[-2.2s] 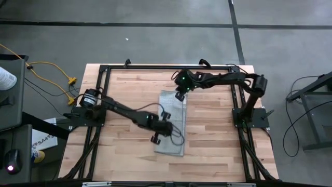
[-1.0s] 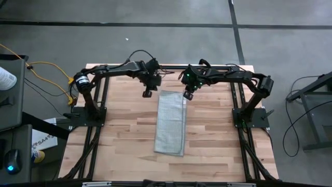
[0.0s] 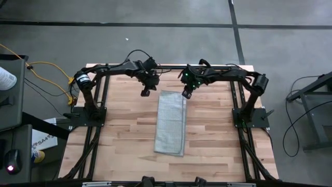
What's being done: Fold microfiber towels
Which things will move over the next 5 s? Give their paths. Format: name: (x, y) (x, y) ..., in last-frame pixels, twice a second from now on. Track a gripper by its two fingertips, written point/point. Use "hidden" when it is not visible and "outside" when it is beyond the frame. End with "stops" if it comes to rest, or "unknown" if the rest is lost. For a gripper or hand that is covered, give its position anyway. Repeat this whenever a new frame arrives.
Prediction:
robot's right gripper: (185, 89)/(186, 87) (187, 89)/(188, 87) (187, 90)/(189, 87) (187, 91)/(189, 88) (187, 92)/(188, 89) (187, 90)/(187, 90) (186, 90)/(186, 90) (190, 91)/(190, 91) (191, 91)/(191, 91) (193, 91)/(193, 90) (194, 88)/(194, 88)

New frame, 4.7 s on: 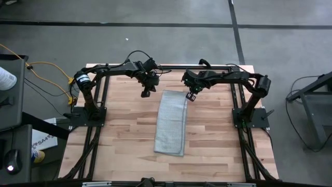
robot's left gripper: (155, 91)/(155, 91) (155, 91)/(155, 91) (155, 91)/(155, 91) (156, 92)/(156, 92) (157, 94)/(157, 94) (160, 92)/(160, 93) (161, 88)/(161, 89) (166, 90)/(166, 90) (171, 89)/(171, 90) (169, 87)/(169, 87) (167, 87)/(167, 88)

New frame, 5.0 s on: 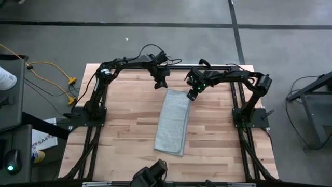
robot's right gripper: (190, 94)/(193, 91) (189, 96)/(192, 93) (189, 97)/(192, 95) (189, 98)/(191, 95) (188, 98)/(191, 96) (187, 100)/(189, 97) stops

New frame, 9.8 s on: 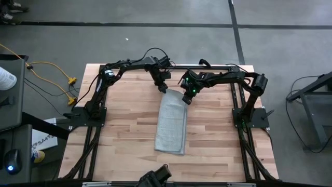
light grey microfiber towel: (172, 122) (172, 122) (171, 123) (171, 126) (171, 128) (171, 130) stops
robot's left gripper: (164, 90)/(165, 93) (164, 91)/(164, 91) (164, 94)/(164, 94) (162, 101)/(162, 101) (161, 110)/(161, 110) (160, 114)/(160, 114) (161, 114)/(161, 114) (158, 118)/(158, 118) (158, 117)/(158, 117) (159, 120)/(159, 120) (159, 122)/(159, 122)
robot's right gripper: (183, 99)/(183, 99) (184, 98)/(184, 98) (184, 99)/(184, 99) (187, 100)/(187, 100) (186, 109)/(187, 109) (188, 116)/(188, 116) (188, 118)/(188, 118) (185, 120)/(185, 120) (182, 120)/(182, 120) (181, 123)/(181, 123) (182, 123)/(182, 123)

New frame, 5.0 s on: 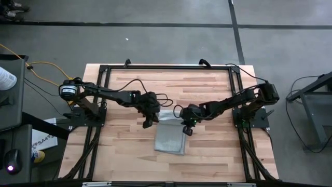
robot's left gripper: (159, 122)/(159, 122) (161, 107)/(161, 107) (164, 96)/(164, 96) (160, 103)/(160, 103) (160, 116)/(160, 116) (160, 116)/(160, 116) (160, 119)/(160, 119) (160, 122)/(160, 124) (159, 123)/(159, 127) (159, 126)/(158, 129) (161, 120)/(161, 124)
robot's right gripper: (182, 123)/(182, 123) (182, 110)/(182, 110) (182, 98)/(182, 98) (183, 106)/(183, 106) (183, 115)/(183, 115) (182, 118)/(182, 118) (183, 120)/(183, 120) (183, 123)/(183, 122) (183, 125)/(183, 122) (182, 129)/(183, 124) (180, 128)/(182, 124)

